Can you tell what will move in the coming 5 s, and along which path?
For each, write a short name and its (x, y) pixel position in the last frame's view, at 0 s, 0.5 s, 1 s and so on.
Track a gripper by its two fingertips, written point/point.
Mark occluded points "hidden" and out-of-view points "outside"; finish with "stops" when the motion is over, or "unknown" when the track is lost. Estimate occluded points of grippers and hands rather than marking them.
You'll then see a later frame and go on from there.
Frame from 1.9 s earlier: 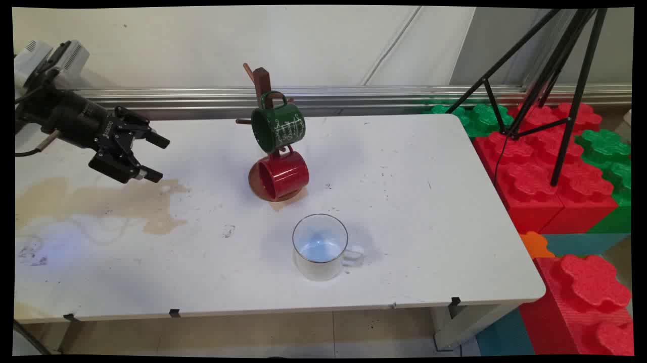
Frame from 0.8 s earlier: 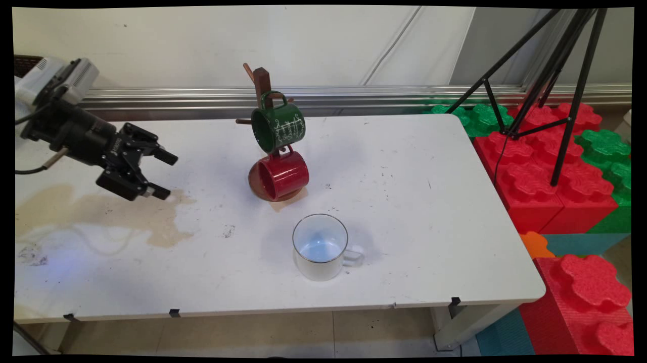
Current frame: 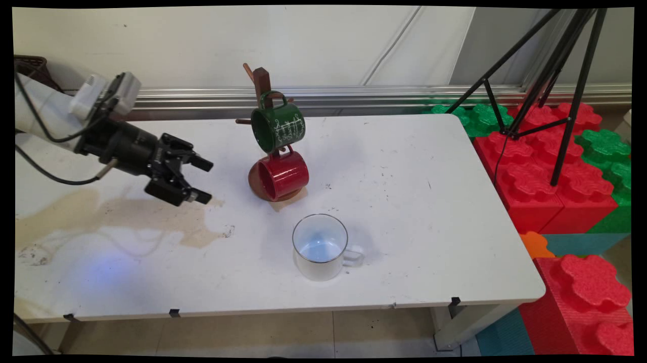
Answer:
robot gripper: (210, 200)/(212, 166) (230, 201)/(228, 170) (246, 204)/(242, 173) (254, 206)/(249, 177) (264, 207)/(257, 178) (271, 201)/(264, 174) (276, 198)/(268, 172) (280, 195)/(272, 171) (283, 191)/(275, 172) (282, 189)/(277, 177) (281, 187)/(278, 182)

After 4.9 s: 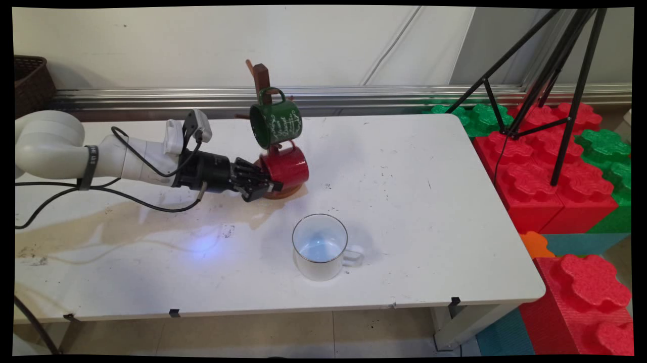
red mug: (285, 168) (285, 171) (285, 174) (286, 186) (277, 192) (263, 191) (244, 188) (222, 182) (200, 180) (185, 183) (173, 187)
robot gripper: (282, 187)/(279, 181) (280, 188)/(277, 183) (277, 189)/(274, 184) (273, 192)/(270, 187) (264, 196)/(262, 191) (249, 195)/(247, 190) (229, 192)/(228, 187) (205, 188)/(205, 183) (183, 186)/(183, 181) (168, 189)/(169, 184) (156, 194)/(157, 189)

